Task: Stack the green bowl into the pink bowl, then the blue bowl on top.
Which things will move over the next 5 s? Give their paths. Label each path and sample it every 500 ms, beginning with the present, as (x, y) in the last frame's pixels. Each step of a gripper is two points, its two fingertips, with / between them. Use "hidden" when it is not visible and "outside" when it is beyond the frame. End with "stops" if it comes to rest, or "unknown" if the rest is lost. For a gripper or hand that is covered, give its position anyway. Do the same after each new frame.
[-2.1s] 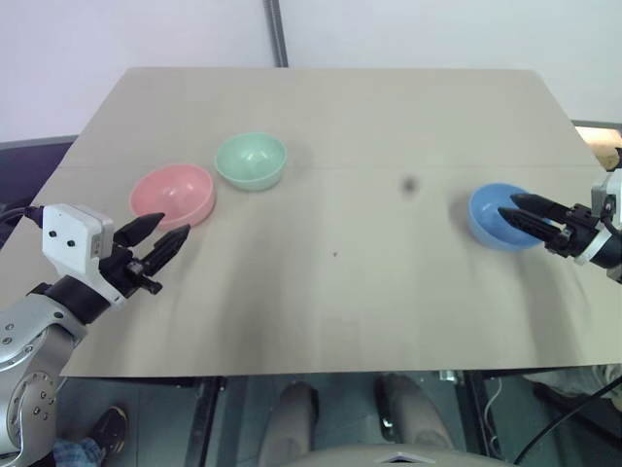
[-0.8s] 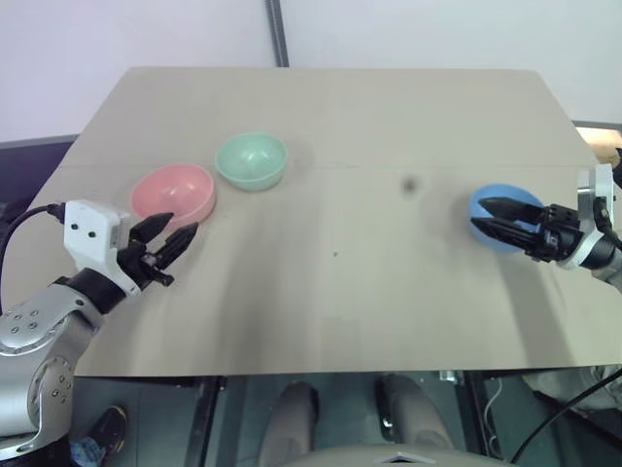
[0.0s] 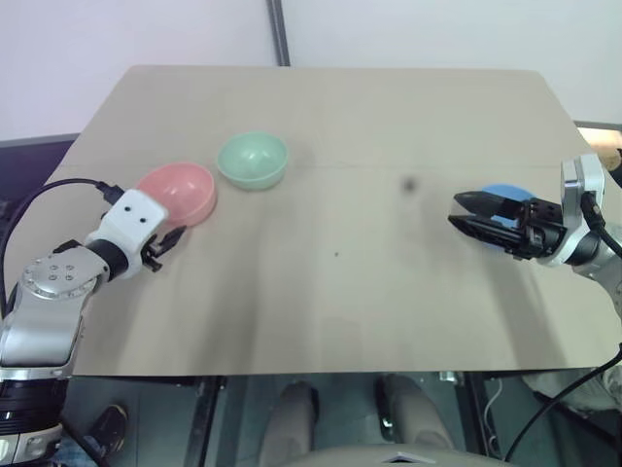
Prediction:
pink bowl: (173, 197) (181, 193) (187, 191) (251, 201) (302, 218) (324, 228) stops
green bowl: (252, 161) (252, 161) (252, 161) (252, 161) (252, 161) (252, 161) (253, 161) (259, 160) (313, 133) (354, 128) (345, 200)
left gripper: (167, 215)/(187, 226) (188, 214)/(204, 222) (207, 217)/(219, 223) (265, 224)/(267, 244) (310, 233)/(301, 270) (304, 209)/(302, 251) (223, 163)/(242, 187) (248, 177)/(256, 189) (301, 165)/(307, 175) (341, 170)/(345, 179) (327, 229)/(326, 240)
right gripper: (453, 197)/(448, 218) (455, 198)/(449, 219) (457, 199)/(450, 220) (459, 196)/(452, 217) (457, 194)/(450, 214) (458, 189)/(451, 210) (462, 174)/(454, 195) (468, 172)/(458, 190) stops

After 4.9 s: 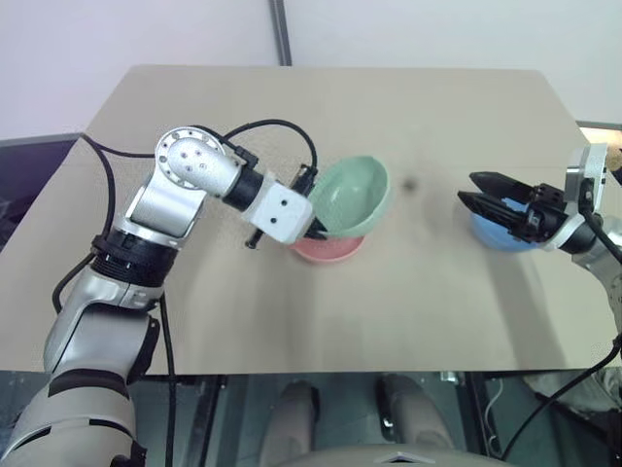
green bowl: (348, 197) (335, 213) (328, 223) stops
blue bowl: (506, 217) (506, 217) (506, 217) (506, 217) (506, 217) (506, 217) (513, 215) (495, 209) (393, 183) (342, 200) (329, 213)
left gripper: (327, 230)/(328, 238) (329, 227)/(320, 247) (322, 182)/(314, 210) (277, 107)/(277, 126) (268, 157)/(261, 179) (258, 205)/(256, 229) (253, 211)/(251, 235) (249, 216)/(248, 240) (245, 221)/(244, 245) (241, 222)/(240, 246) (230, 220)/(230, 242)
right gripper: (469, 175)/(457, 194) (470, 174)/(457, 192) (474, 176)/(461, 195) (487, 191)/(471, 205) (483, 206)/(468, 221) (487, 223)/(473, 238) (500, 226)/(482, 238) (487, 225)/(467, 236) (393, 206)/(376, 222) (342, 205)/(332, 234) (368, 189)/(361, 233)

